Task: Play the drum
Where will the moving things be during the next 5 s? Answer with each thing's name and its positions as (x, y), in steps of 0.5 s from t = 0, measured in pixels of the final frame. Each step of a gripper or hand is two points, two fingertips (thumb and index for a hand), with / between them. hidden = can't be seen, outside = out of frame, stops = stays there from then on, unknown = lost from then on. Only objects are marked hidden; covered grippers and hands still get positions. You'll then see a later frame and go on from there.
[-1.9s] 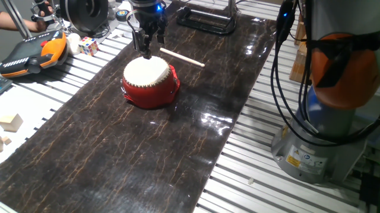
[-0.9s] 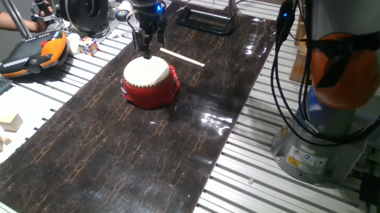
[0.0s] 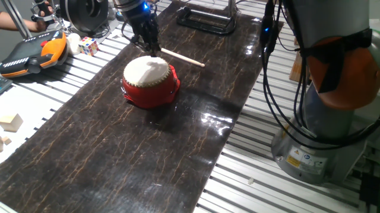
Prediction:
human hand: (43, 14)/(50, 8) (42, 12)/(50, 8) (42, 12)/(50, 8) (38, 9)/(47, 6) (24, 3)/(32, 2) outside outside outside outside outside outside
gripper: (154, 56)/(158, 49) (156, 52)/(156, 52) (156, 52)/(156, 52) (156, 52)/(156, 52) (156, 53)/(156, 53) (156, 53)/(156, 53) (153, 42)/(153, 42) (157, 40)/(157, 40) (163, 36)/(163, 36) stops

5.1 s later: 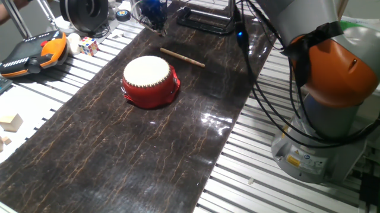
gripper: (162, 35)/(162, 35) (160, 38)/(163, 36) (163, 43)/(167, 39) (165, 45)/(168, 41) (165, 45)/(169, 41) (166, 46)/(170, 43) (167, 50)/(170, 46) (169, 52)/(172, 47) (168, 52)/(172, 48) stops

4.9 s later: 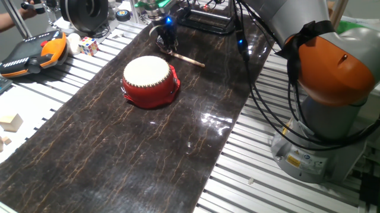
wooden drumstick: (182, 57) (182, 57) (184, 57) (183, 53) (178, 46) (174, 39) (169, 37) stops
gripper: (169, 54)/(172, 51) (169, 55)/(172, 52) (170, 55)/(172, 53) (169, 51)/(171, 49) (166, 43)/(168, 41) (163, 34)/(166, 33) (160, 28)/(163, 27) stops

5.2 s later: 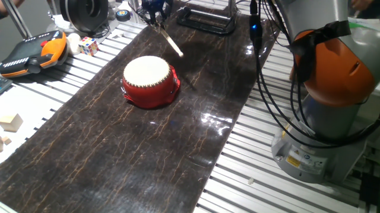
wooden drumstick: (168, 38) (169, 38) (169, 38) (158, 42) (149, 43) stops
gripper: (159, 31)/(162, 29) (159, 31)/(162, 29) (159, 31)/(162, 29) (150, 32)/(153, 31) (144, 34)/(147, 34) (140, 37)/(144, 36) stops

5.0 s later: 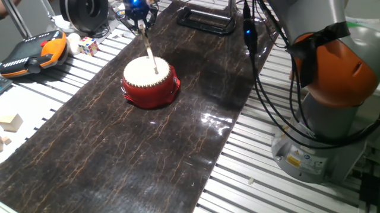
wooden drumstick: (147, 43) (145, 46) (144, 49) (150, 42) (159, 45) (168, 47) (173, 49) (175, 54) (177, 58) (179, 63) (179, 66)
gripper: (142, 37)/(146, 36) (141, 38)/(145, 38) (141, 40)/(144, 39) (144, 37)/(148, 36) (149, 37)/(152, 35) (155, 40)/(158, 38) (159, 43)/(161, 41) (161, 48)/(163, 46) (164, 53)/(166, 51) (165, 58)/(167, 56) (165, 61)/(168, 59)

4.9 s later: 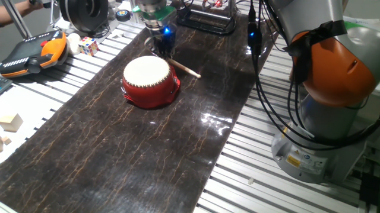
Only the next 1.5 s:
gripper: (165, 60)/(167, 59) (165, 62)/(168, 59) (166, 57)/(168, 56) (163, 48)/(163, 48)

